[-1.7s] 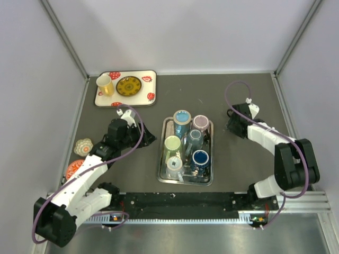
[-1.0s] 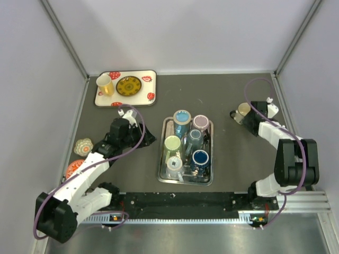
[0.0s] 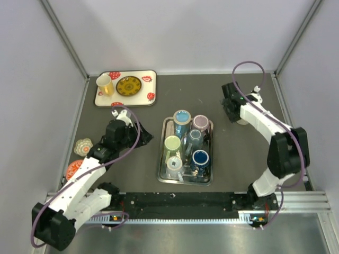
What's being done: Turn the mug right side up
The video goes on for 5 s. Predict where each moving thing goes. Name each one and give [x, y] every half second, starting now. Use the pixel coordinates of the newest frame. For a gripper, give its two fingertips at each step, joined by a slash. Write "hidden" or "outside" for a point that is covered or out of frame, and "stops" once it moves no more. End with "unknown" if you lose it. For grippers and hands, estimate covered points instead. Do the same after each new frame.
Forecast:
robot's right gripper: [225, 106]/[232, 117] [229, 111]/[233, 123] [235, 112]/[239, 123] [235, 113]/[240, 121] [233, 118]/[241, 124] [234, 119]/[245, 124] [235, 115]/[242, 118] [238, 120]/[246, 124] [239, 120]/[249, 124] [238, 120]/[246, 122] [243, 120]/[246, 122]

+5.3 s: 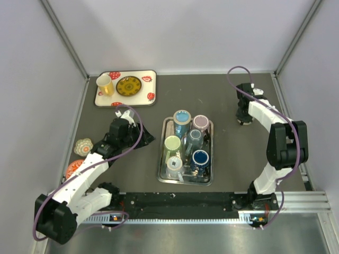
cream mug with black handle: [244, 116] [246, 118] [244, 113] [227, 109] [210, 106] [199, 107] [195, 107] [192, 105] [193, 105] [195, 106] [193, 110]
robot's left gripper: [148, 141]/[155, 138] [147, 140]/[154, 138] [145, 136]/[152, 134] [157, 131]/[163, 129] [182, 132]/[183, 132] [196, 128]/[196, 128] [199, 125]/[200, 124] [197, 120]/[197, 119] [196, 118]/[196, 118] [196, 119]/[195, 119] [193, 123]/[193, 123]
robot's right gripper: [243, 121]/[245, 121] [246, 123]/[248, 123] [244, 119]/[247, 120] [233, 117]/[235, 118] [213, 115]/[214, 116] [205, 118]/[206, 119] [201, 118]/[202, 119] [198, 118]/[199, 118] [197, 120]/[198, 120] [198, 122]/[198, 122] [195, 127]/[196, 126]

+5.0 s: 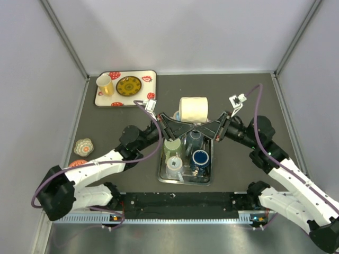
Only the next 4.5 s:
cream mug with black handle: [193, 110] [185, 108] [190, 136] [196, 166] [197, 179] [195, 178] [194, 176] stops
robot's left gripper: [193, 123]/[193, 124] [186, 122]/[186, 122] [186, 164]/[188, 166] [184, 179]/[186, 181] [186, 185]/[187, 187] [185, 183]/[186, 185] [185, 181]/[186, 182] [185, 180]/[186, 181] [184, 177]/[187, 180] [182, 178]/[188, 185]
robot's right gripper: [195, 127]/[196, 127] [195, 131]/[198, 129] [220, 126]/[226, 126] [227, 129]/[233, 129] [225, 133]/[231, 133] [223, 135]/[230, 135] [222, 136]/[228, 137] stops

